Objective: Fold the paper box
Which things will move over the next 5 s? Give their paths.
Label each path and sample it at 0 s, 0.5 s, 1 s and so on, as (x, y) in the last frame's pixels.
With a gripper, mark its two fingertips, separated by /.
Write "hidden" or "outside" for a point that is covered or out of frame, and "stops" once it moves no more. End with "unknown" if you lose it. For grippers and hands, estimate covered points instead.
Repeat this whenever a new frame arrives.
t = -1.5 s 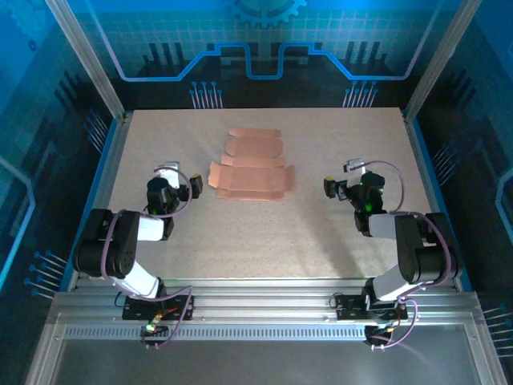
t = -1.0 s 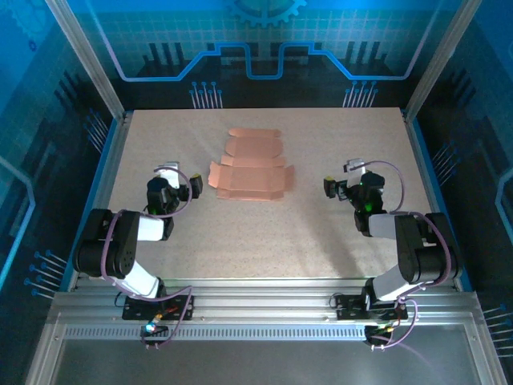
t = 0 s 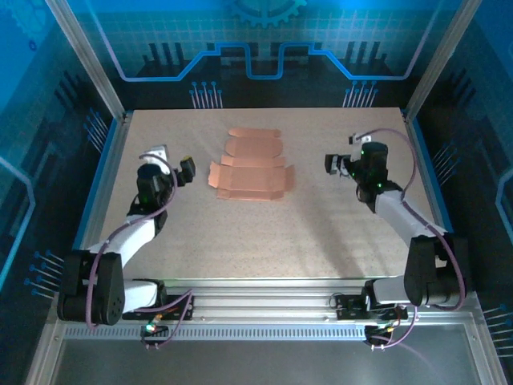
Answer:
pink paper box: (252, 166) (252, 166) (252, 166) (253, 166) (261, 176) (268, 187) (270, 190) stops
robot's left gripper: (158, 162)/(186, 159) (196, 170)/(219, 162) (209, 181)/(227, 174) (219, 185)/(235, 179) (222, 200)/(238, 195) (219, 203)/(233, 199) (230, 201)/(231, 200) (232, 197)/(232, 197) (230, 201)/(230, 201) stops
robot's right gripper: (331, 156)/(359, 155) (295, 163)/(314, 168) (287, 167)/(298, 172) (288, 175)/(292, 176) (298, 191)/(298, 191) (309, 202)/(309, 202) (304, 197)/(320, 199) (279, 212)/(296, 192) (268, 237)/(272, 213) (265, 223)/(267, 211) (265, 219)/(265, 219)

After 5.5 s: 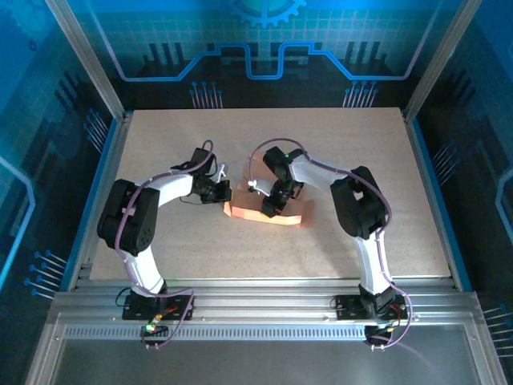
robot's left gripper: (230, 199)/(230, 199) (230, 199)/(230, 199) (230, 199)/(230, 199) (230, 199)/(230, 199) (228, 199)/(228, 199) (225, 202)/(228, 201) (218, 196)/(229, 196) (223, 181)/(245, 188) (232, 188)/(252, 201) (220, 181)/(239, 182) (233, 182)/(238, 181)
robot's right gripper: (266, 216)/(266, 216) (268, 216)/(274, 209) (272, 213)/(279, 203) (270, 213)/(276, 202) (269, 213)/(275, 203) (268, 200)/(277, 189) (302, 181)/(319, 180) (303, 212)/(313, 215) (305, 202)/(306, 202) (305, 194)/(307, 194) (303, 189)/(305, 189)

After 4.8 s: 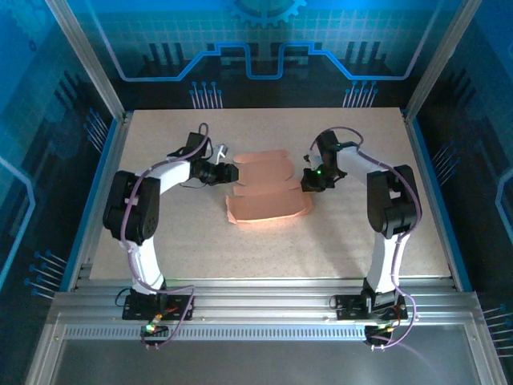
robot's left gripper: (228, 180)/(238, 178) (233, 183)/(237, 182) (231, 188)/(236, 187) (238, 188)/(238, 187) (239, 191)/(239, 191) (243, 188)/(243, 188) (243, 186)/(243, 186) (243, 186)/(243, 186) (237, 182)/(248, 184) (240, 172)/(246, 173) (248, 172)/(248, 173)
robot's right gripper: (304, 191)/(306, 191) (302, 189)/(305, 189) (302, 189)/(305, 189) (302, 189)/(305, 189) (301, 189)/(306, 189) (299, 178)/(311, 180) (295, 164)/(302, 167) (292, 164)/(295, 165) (293, 168)/(293, 168) (290, 160)/(290, 160) (287, 160)/(292, 158)

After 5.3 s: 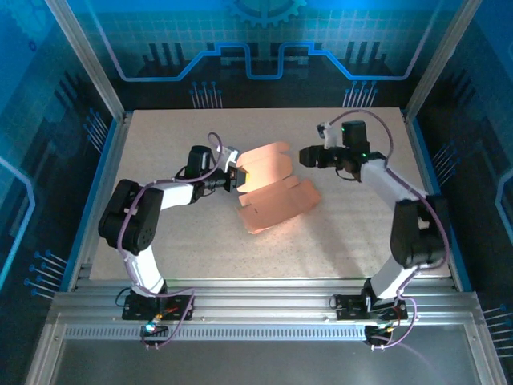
pink paper box: (274, 189) (276, 191) (277, 192) (277, 192) (278, 193) (282, 196) (283, 190) stops
robot's left gripper: (248, 176)/(248, 176) (251, 180)/(252, 180) (254, 177)/(254, 177) (254, 181)/(254, 181) (253, 179)/(253, 179) (259, 180)/(259, 180) (252, 179)/(261, 189) (252, 187)/(262, 190) (252, 189)/(263, 191) (248, 194)/(260, 198) (255, 188)/(257, 189)
robot's right gripper: (298, 156)/(308, 155) (293, 224)/(301, 223) (288, 225)/(295, 224) (268, 190)/(274, 190) (273, 151)/(288, 159) (274, 158)/(283, 168) (279, 164)/(279, 165) (281, 161)/(281, 161) (279, 159)/(279, 159) (280, 155)/(281, 156) (276, 156)/(278, 159)

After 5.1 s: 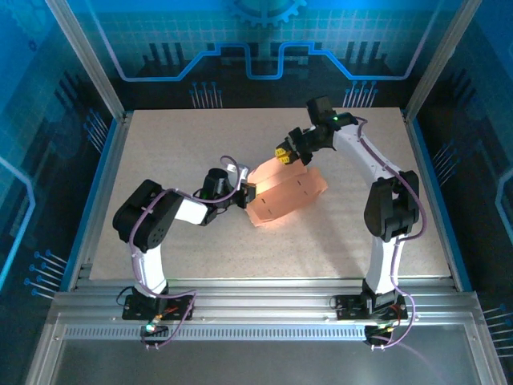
robot's left gripper: (255, 189)/(256, 189) (255, 189)/(255, 189) (253, 191)/(254, 191) (256, 193)/(256, 194) (257, 194)/(257, 194) (259, 200)/(259, 200) (260, 202)/(261, 203) (263, 201)/(263, 202) stops
robot's right gripper: (276, 156)/(278, 159) (275, 149)/(287, 166) (308, 194)/(318, 201) (291, 211)/(296, 214) (285, 204)/(291, 208) (284, 206)/(290, 210) (285, 203)/(291, 207) (285, 195)/(294, 203) (317, 185)/(328, 193) (317, 174)/(325, 179) (313, 158)/(315, 160)

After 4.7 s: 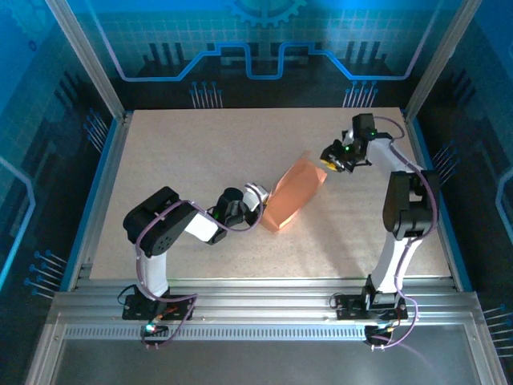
robot's right gripper: (321, 161)/(326, 165) (307, 161)/(309, 163) (301, 160)/(302, 161) (299, 173)/(299, 173) (292, 179)/(292, 179) (308, 164)/(311, 168) (319, 176)/(323, 180) (310, 174)/(314, 178) (300, 166)/(302, 168) (294, 153)/(295, 155) (304, 150)/(309, 156)

